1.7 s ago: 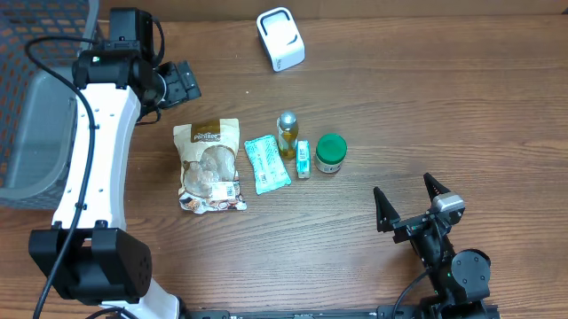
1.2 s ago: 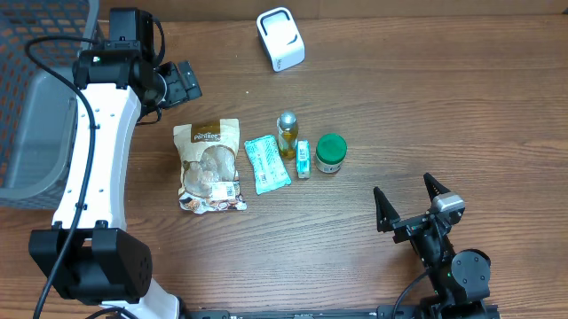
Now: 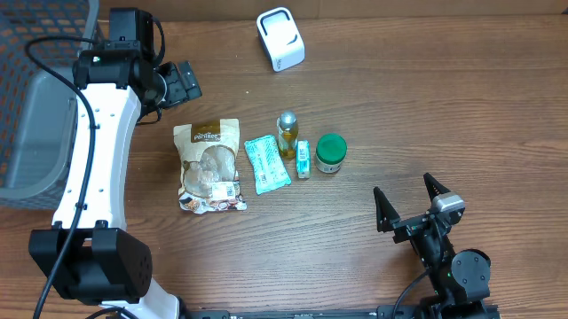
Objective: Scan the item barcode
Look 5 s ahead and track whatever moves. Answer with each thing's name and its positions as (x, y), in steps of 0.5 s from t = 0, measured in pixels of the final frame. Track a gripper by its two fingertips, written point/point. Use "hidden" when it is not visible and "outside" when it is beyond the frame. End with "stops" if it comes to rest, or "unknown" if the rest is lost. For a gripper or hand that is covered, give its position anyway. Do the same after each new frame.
robot's right gripper: (378, 189)/(420, 176) (378, 189)/(421, 176) (378, 189)/(421, 176) (378, 189)/(421, 176) (378, 189)/(420, 176) (378, 189)/(420, 177) (394, 192)/(438, 178) (430, 154)/(486, 140) (392, 109)/(442, 108) (356, 113)/(395, 124) (340, 128)/(382, 140)

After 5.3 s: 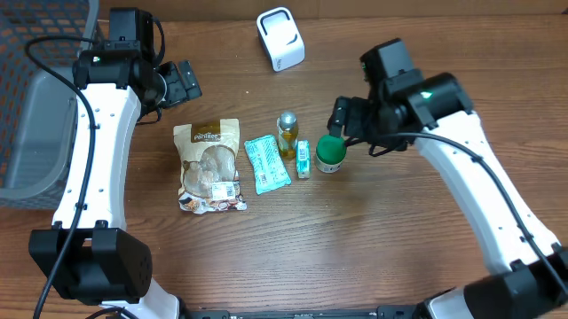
white jar with green lid: (330, 153) (330, 153) (330, 153) (330, 153) (330, 153) (330, 153) (331, 154) (332, 155) (335, 155) (339, 156) (353, 157)
robot's right gripper: (331, 128)/(373, 138) (322, 139)/(362, 149) (316, 144)/(354, 152) (316, 147)/(353, 155) (314, 145)/(355, 154) (316, 152)/(356, 161) (319, 153)/(352, 161) (320, 154)/(352, 162) (323, 155)/(352, 162) (328, 157)/(356, 163) (342, 157)/(370, 164)

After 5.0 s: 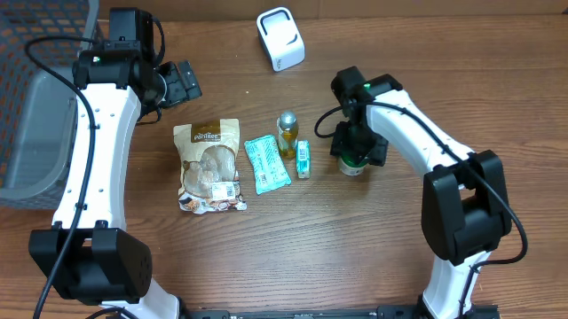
white jar with green lid: (353, 157) (355, 157) (358, 156) (359, 156) (359, 156) (359, 156) (359, 156) (359, 156) (355, 162) (347, 171) (339, 181)
robot's right gripper: (342, 157)/(370, 164) (345, 154)/(381, 164) (341, 148)/(381, 159) (341, 149)/(381, 159) (343, 154)/(381, 163) (344, 154)/(377, 161) (347, 157)/(375, 163) (347, 157)/(375, 163) (349, 161)/(373, 165) (342, 164)/(367, 170) (325, 184)/(350, 196)

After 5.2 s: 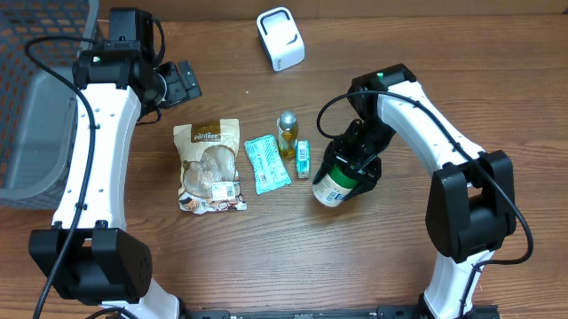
white jar with green lid: (335, 184) (333, 186) (331, 187) (331, 186) (328, 185) (325, 184) (322, 183) (319, 183) (325, 170) (330, 157) (334, 136)
robot's right gripper: (318, 184)/(342, 198) (315, 186)/(338, 202) (314, 186)/(337, 202) (313, 186)/(337, 202) (310, 184)/(333, 202) (308, 182)/(330, 201) (306, 181)/(328, 201) (302, 180)/(323, 201) (302, 180)/(323, 201) (308, 176)/(330, 192) (330, 138)/(353, 147)

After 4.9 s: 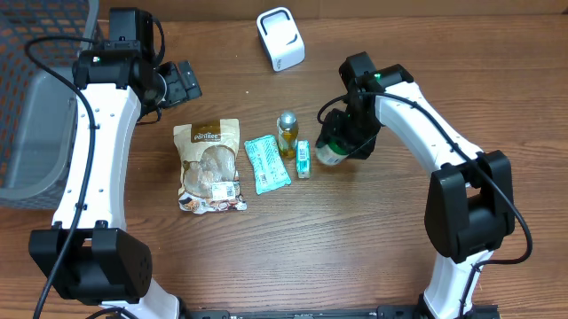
white jar with green lid: (334, 147) (335, 94) (327, 44) (308, 15) (296, 14) (287, 14) (307, 36) (341, 70) (376, 113) (405, 148) (418, 159)
robot's right gripper: (323, 144)/(346, 153) (338, 106)/(363, 113) (311, 31)/(337, 35) (294, 3)/(317, 6) outside (276, 13)/(297, 14) (272, 15)/(293, 15) (289, 27)/(313, 29) (362, 114)/(387, 121) (394, 149)/(418, 160) (404, 156)/(429, 170)

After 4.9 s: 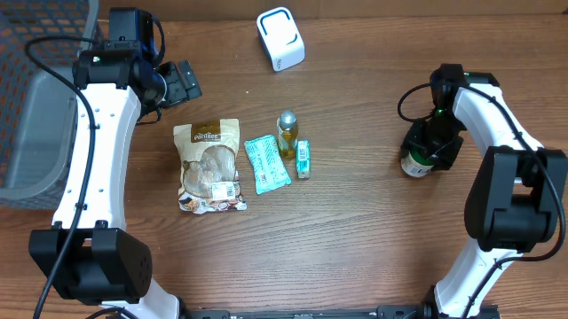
small teal and white pack: (304, 159) (304, 159) (304, 159) (304, 159) (304, 159) (304, 159) (304, 159) (304, 159) (304, 159) (308, 159) (322, 159)
robot's right gripper: (405, 157)/(428, 169) (403, 155)/(430, 170) (404, 136)/(431, 149) (376, 120)/(398, 132) (326, 137)/(350, 143) (305, 148)/(329, 151) (298, 154)/(322, 156) (300, 159)/(321, 160) (301, 162)/(315, 163) (309, 163)/(310, 163) (329, 163)/(330, 163)

